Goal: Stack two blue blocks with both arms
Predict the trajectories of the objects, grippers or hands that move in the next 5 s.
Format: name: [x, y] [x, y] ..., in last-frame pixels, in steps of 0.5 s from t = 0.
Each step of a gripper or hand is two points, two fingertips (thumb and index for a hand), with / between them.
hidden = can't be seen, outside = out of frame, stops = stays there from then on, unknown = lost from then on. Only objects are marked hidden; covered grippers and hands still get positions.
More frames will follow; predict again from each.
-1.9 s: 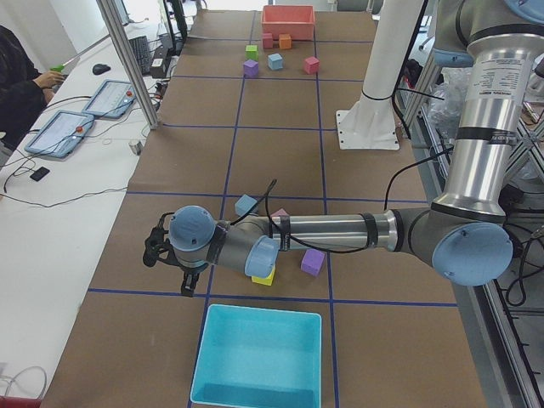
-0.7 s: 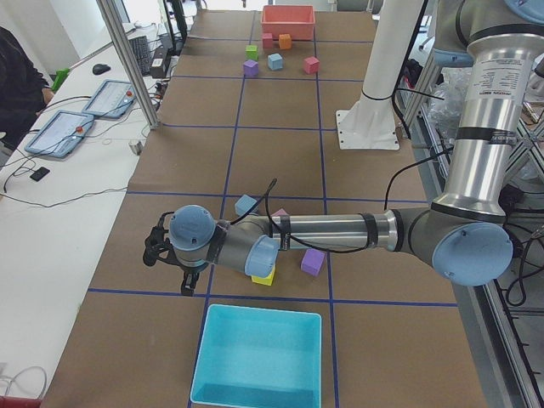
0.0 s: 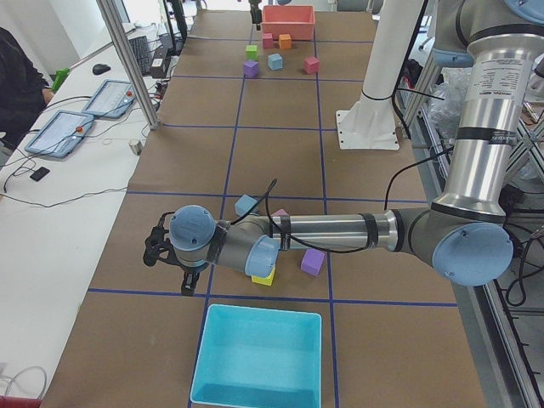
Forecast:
robot's right gripper: [258, 30]/[254, 24] [267, 43]/[262, 36] [270, 53]/[264, 46] [273, 59]/[267, 51] [276, 60]/[270, 53] [277, 63]/[271, 56] [278, 65]/[271, 57] [279, 66]/[273, 59] [278, 67]/[273, 60] stops

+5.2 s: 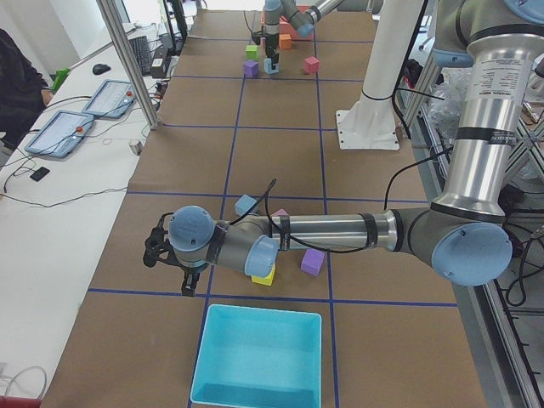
light blue block: [271, 66] [269, 75] [267, 84] [268, 97] [269, 110] [269, 114] [269, 118] stops
person's hand: outside outside [2, 104]/[6, 107] [5, 104]/[12, 109] [8, 105]/[17, 110] [14, 98]/[24, 105] [21, 92]/[31, 99] [25, 89]/[34, 96] stops
robot's left gripper: [191, 286]/[199, 255] [191, 286]/[199, 254] [191, 285]/[199, 253] [191, 285]/[199, 253] [191, 285]/[199, 253] [191, 285]/[199, 253] [191, 285]/[199, 253] [191, 285]/[199, 253] [189, 282]/[196, 250] [179, 246]/[188, 217] [189, 210]/[203, 189]
robot's right gripper: [274, 70]/[270, 65] [265, 75]/[263, 71] [270, 91]/[269, 86] [272, 102]/[272, 96] [269, 115]/[270, 109] [268, 123]/[268, 116] [269, 125]/[269, 119] [269, 126]/[269, 117] [268, 124]/[268, 113] [254, 101]/[254, 91] [241, 72]/[242, 65]

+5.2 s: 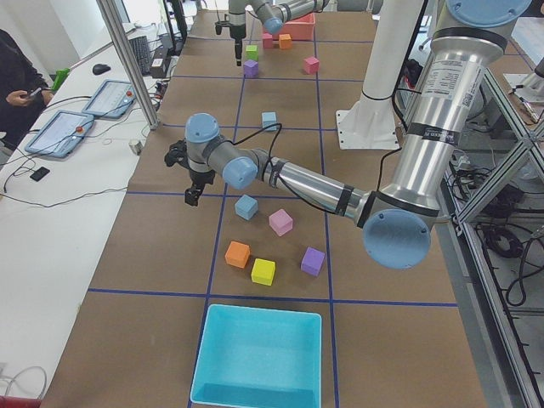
light blue block: [246, 207] [246, 207] [246, 207] [246, 207] [246, 207] [246, 207] [246, 207] [246, 206] [246, 205] [249, 187] [253, 156]
robot's left gripper: [196, 203]/[211, 184] [215, 200]/[229, 183] [228, 202]/[240, 185] [232, 210]/[244, 193] [236, 210]/[248, 194] [239, 213]/[250, 197] [240, 215]/[252, 199] [242, 214]/[252, 201] [243, 213]/[251, 202] [242, 208]/[250, 197] [243, 165]/[248, 154]
robot's right gripper: [239, 66]/[239, 58] [237, 56]/[236, 48] [236, 55]/[236, 47] [237, 55]/[236, 48] [237, 56]/[236, 48] [236, 56]/[236, 48] [236, 56]/[236, 48] [233, 45]/[232, 37] [234, 29]/[233, 21] [239, 18]/[237, 11] [244, 14]/[241, 7]

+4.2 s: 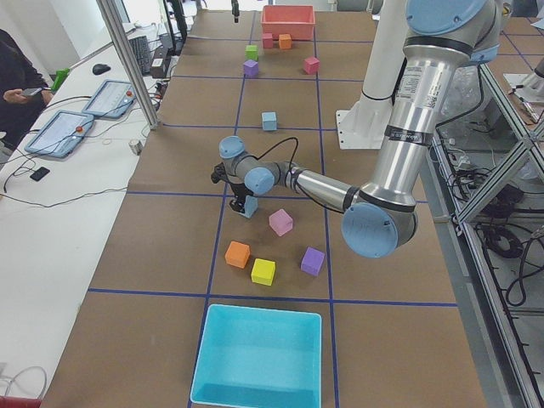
light blue block: [246, 205] [251, 174] [255, 143] [259, 117] [263, 107] [263, 108] [263, 108] [264, 108] stops
robot's left gripper: [243, 212]/[251, 201] [242, 196]/[249, 184] [248, 146]/[250, 134] [263, 121]/[263, 111] [263, 112]/[264, 102] [263, 112]/[263, 103] [263, 114]/[263, 105] [266, 115]/[266, 106] stops
robot's right gripper: [236, 24]/[234, 16] [241, 16]/[239, 9] [246, 12]/[244, 5] [250, 8]/[247, 1] [251, 6]/outside stops

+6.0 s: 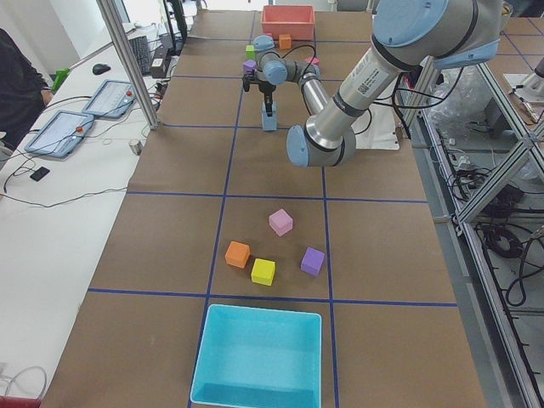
robot's left gripper: [270, 117]/[270, 108] [270, 117]/[270, 107] [268, 111]/[269, 97] [250, 118]/[254, 102] [219, 155]/[227, 136] [210, 210]/[220, 187] [206, 249]/[215, 222] [202, 280]/[211, 251] [200, 290]/[209, 260] stops

